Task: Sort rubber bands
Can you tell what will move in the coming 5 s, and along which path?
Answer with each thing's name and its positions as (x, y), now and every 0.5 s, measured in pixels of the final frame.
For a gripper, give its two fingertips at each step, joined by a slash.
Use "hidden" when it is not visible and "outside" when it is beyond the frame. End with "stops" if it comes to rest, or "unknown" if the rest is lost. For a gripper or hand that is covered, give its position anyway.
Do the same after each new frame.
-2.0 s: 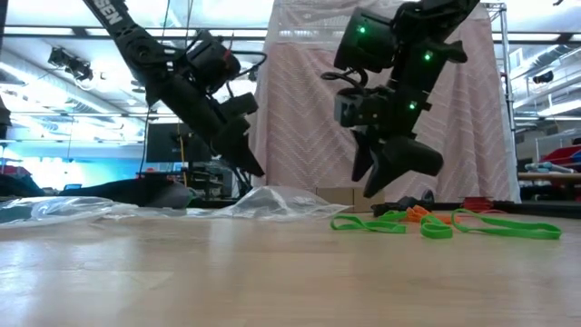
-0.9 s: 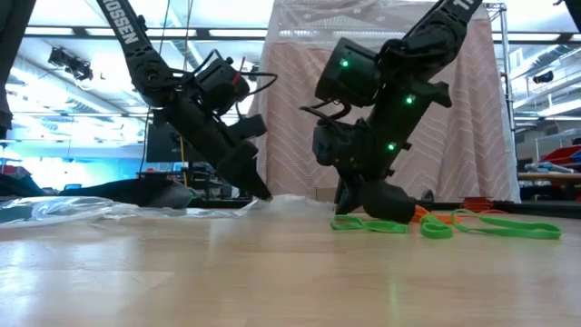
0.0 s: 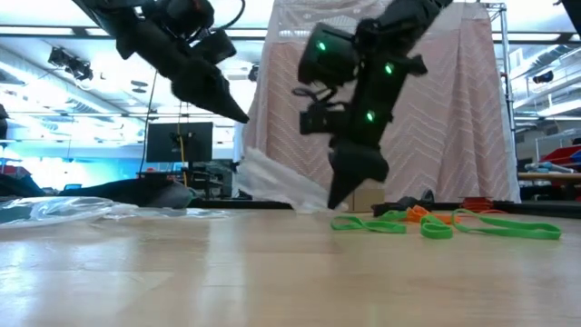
clear plastic zip bag: (284, 184) (271, 150) (265, 139) (263, 141) (258, 134) (254, 133) (254, 133) (256, 121) (260, 101) (264, 81) (268, 73)
robot's left gripper: (248, 121)/(246, 122) (232, 98)/(224, 97) (248, 76)/(241, 74) (248, 89)/(241, 85) (246, 69)/(239, 63) (248, 71)/(242, 66) (249, 75)/(246, 72) (248, 73)/(248, 73) (251, 77)/(251, 77) (237, 49)/(237, 49) (225, 28)/(225, 28)
robot's right gripper: (330, 206)/(330, 206) (327, 148)/(327, 148) (324, 139)/(324, 139) (320, 138)/(320, 138) (315, 136)/(315, 136) (311, 134)/(311, 134) (307, 132)/(307, 132) (308, 133)/(308, 133) (318, 123)/(317, 123) (341, 78)/(342, 83) (334, 56)/(335, 62)

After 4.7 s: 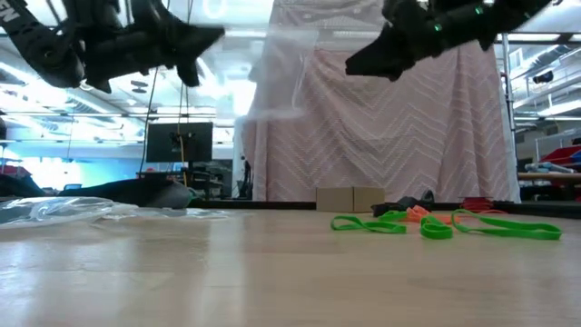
clear plastic zip bag: (265, 73) (270, 74) (269, 72) (266, 75) (269, 88) (269, 91) (268, 91) (266, 89) (280, 95) (281, 120) (279, 112)
robot's left gripper: (224, 31)/(224, 31) (227, 28)/(227, 28) (228, 29)/(228, 29) (230, 46)/(230, 46) (231, 46)/(231, 45) (231, 46)/(231, 46) (231, 46)/(231, 45) (231, 44)/(231, 44) (249, 49)/(249, 49) (246, 78)/(246, 78) (255, 62)/(255, 62)
robot's right gripper: (346, 64)/(346, 70) (319, 52)/(321, 57) (313, 44)/(314, 50) (315, 44)/(315, 52) (321, 70)/(321, 80) (318, 53)/(318, 62) (318, 57)/(318, 60) (318, 59)/(318, 59) (317, 53)/(317, 53) (320, 72)/(320, 72) (320, 73)/(320, 73)

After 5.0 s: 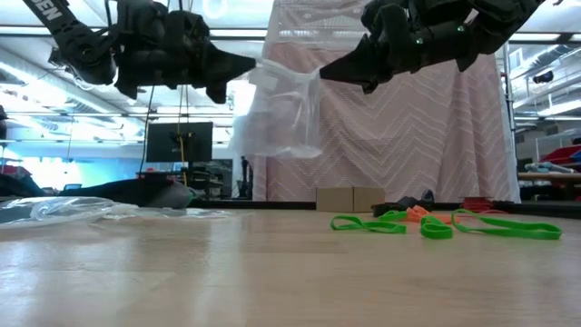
clear plastic zip bag: (279, 112) (275, 132) (278, 135) (275, 119) (255, 109) (256, 103) (264, 107) (271, 111) (271, 114) (275, 118) (280, 123)
robot's left gripper: (255, 62)/(255, 62) (250, 86)/(250, 86) (253, 84)/(253, 84) (259, 71)/(259, 71) (260, 56)/(260, 56) (262, 51)/(262, 51) (264, 61)/(264, 61) (272, 51)/(272, 51) (279, 62)/(279, 62) (281, 66)/(280, 66) (298, 71)/(298, 71)
robot's right gripper: (320, 73)/(320, 73) (337, 119)/(338, 119) (318, 68)/(318, 68) (286, 81)/(286, 81) (286, 94)/(286, 94) (280, 80)/(280, 80) (281, 76)/(281, 76) (283, 87)/(283, 87) (288, 96)/(290, 100) (287, 96)/(291, 100) (297, 111)/(301, 116)

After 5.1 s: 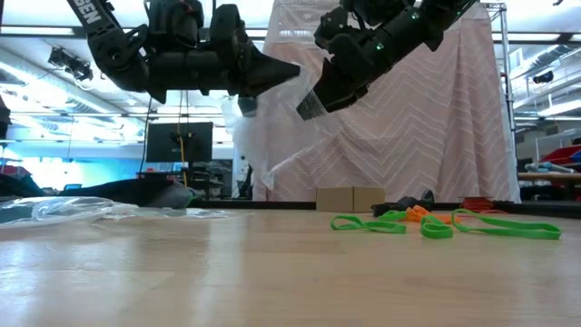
clear plastic zip bag: (281, 124) (283, 127) (295, 145) (298, 161) (309, 143) (302, 124) (281, 121) (280, 125) (278, 129) (277, 132) (276, 134)
green rubber band: (392, 216) (392, 216) (392, 216) (392, 216) (392, 216) (392, 216) (392, 216) (393, 216) (394, 214) (381, 214) (335, 218)
black rubber band: (389, 210) (389, 210) (389, 210) (389, 210) (389, 210) (389, 210) (389, 210) (387, 210) (378, 210) (371, 211) (371, 211)
robot's left gripper: (299, 70)/(299, 70) (299, 82)/(299, 81) (298, 90)/(298, 90) (290, 122)/(290, 122) (298, 83)/(298, 83) (255, 66)/(255, 66) (242, 69)/(242, 69) (243, 79)/(243, 79) (243, 80)/(243, 80) stops
robot's right gripper: (299, 113)/(302, 117) (296, 109)/(300, 114) (303, 117)/(306, 123) (309, 101)/(312, 110) (369, 114)/(368, 117) (392, 135)/(391, 137) (379, 166)/(383, 170) (374, 201)/(376, 197) (387, 213)/(387, 210) (377, 201)/(377, 201) (329, 114)/(329, 114)

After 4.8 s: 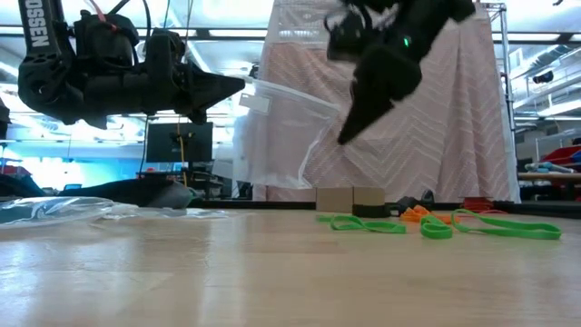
green rubber band: (335, 218) (334, 218) (332, 218) (329, 213) (305, 117) (286, 69) (283, 77) (287, 93) (284, 120) (283, 153) (283, 173)
robot's right gripper: (340, 144)/(340, 144) (348, 144)/(347, 145) (346, 217)/(346, 211) (342, 223)/(342, 223) (315, 134)/(315, 134) (288, 70)/(288, 70) (288, 78)/(288, 78) (290, 95)/(290, 95) (285, 97)/(287, 98) (290, 60)/(295, 64) (344, 95)/(346, 105)

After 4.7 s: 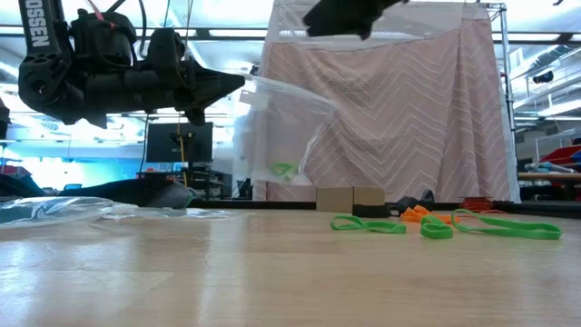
green rubber band: (283, 171) (283, 175) (282, 179) (282, 181) (285, 177) (286, 172) (286, 172) (285, 173) (282, 177) (280, 180) (267, 170)
green rubber band: (368, 225) (368, 225) (368, 225) (333, 128) (296, 44) (290, 56) (291, 70) (291, 75) (294, 84) (297, 92) (299, 98)
robot's right gripper: (304, 25)/(307, 33) (348, 154)/(349, 159) (349, 237)/(350, 234) (307, 138)/(307, 138) (285, 27)/(285, 27) (283, 49)/(283, 49) (286, 65)/(286, 65) (277, 65)/(277, 65) (280, 77)/(280, 77) (281, 84)/(281, 84) (286, 93)/(286, 93)

